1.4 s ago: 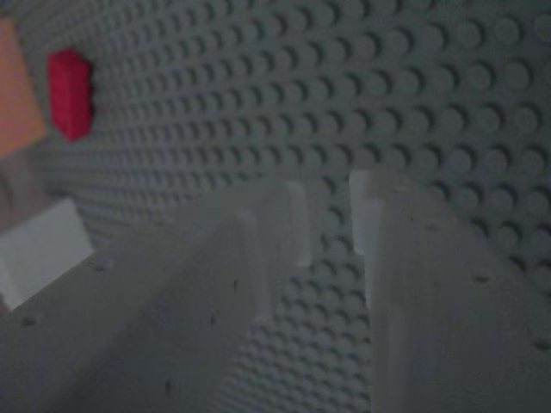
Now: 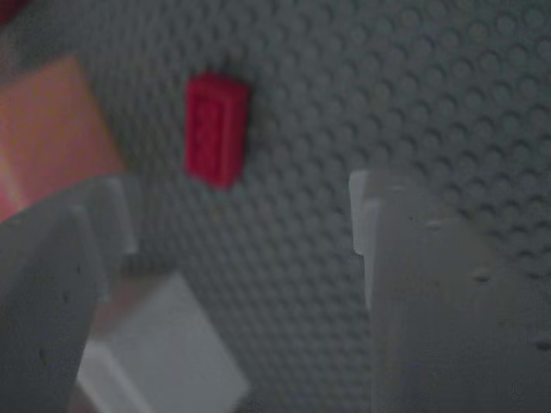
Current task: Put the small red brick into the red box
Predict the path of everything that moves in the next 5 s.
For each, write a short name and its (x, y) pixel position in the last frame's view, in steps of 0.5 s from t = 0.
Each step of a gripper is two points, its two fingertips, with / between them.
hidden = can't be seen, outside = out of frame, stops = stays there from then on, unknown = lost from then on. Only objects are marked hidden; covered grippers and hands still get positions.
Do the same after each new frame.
small red brick: (217, 130) (263, 129) (287, 140) (278, 170) (279, 191) (288, 206) (288, 207) (288, 207) (288, 207) (288, 207) hidden
gripper: (131, 176)/(356, 172) (136, 176)/(356, 171) (139, 176)/(356, 171) (138, 176)/(356, 171) (167, 176)/(357, 171) (215, 176)/(358, 170) (215, 176)/(358, 170) (214, 176)/(358, 170) (214, 176)/(358, 170) (227, 176)/(358, 170) (260, 177)/(357, 170)

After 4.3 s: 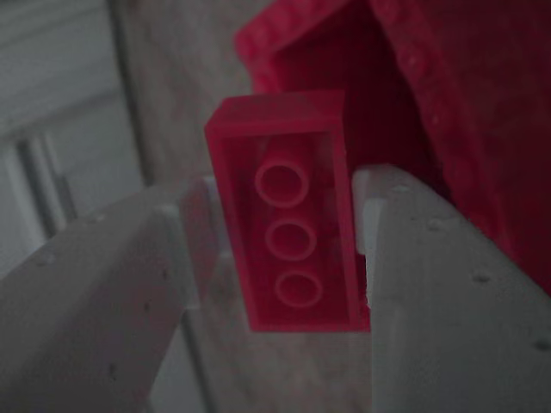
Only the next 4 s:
gripper: (214, 176)/(358, 170) (247, 176)/(357, 170) (279, 177)/(357, 170) (299, 177)/(356, 170) (309, 177)/(356, 171) (319, 177)/(356, 172) stops

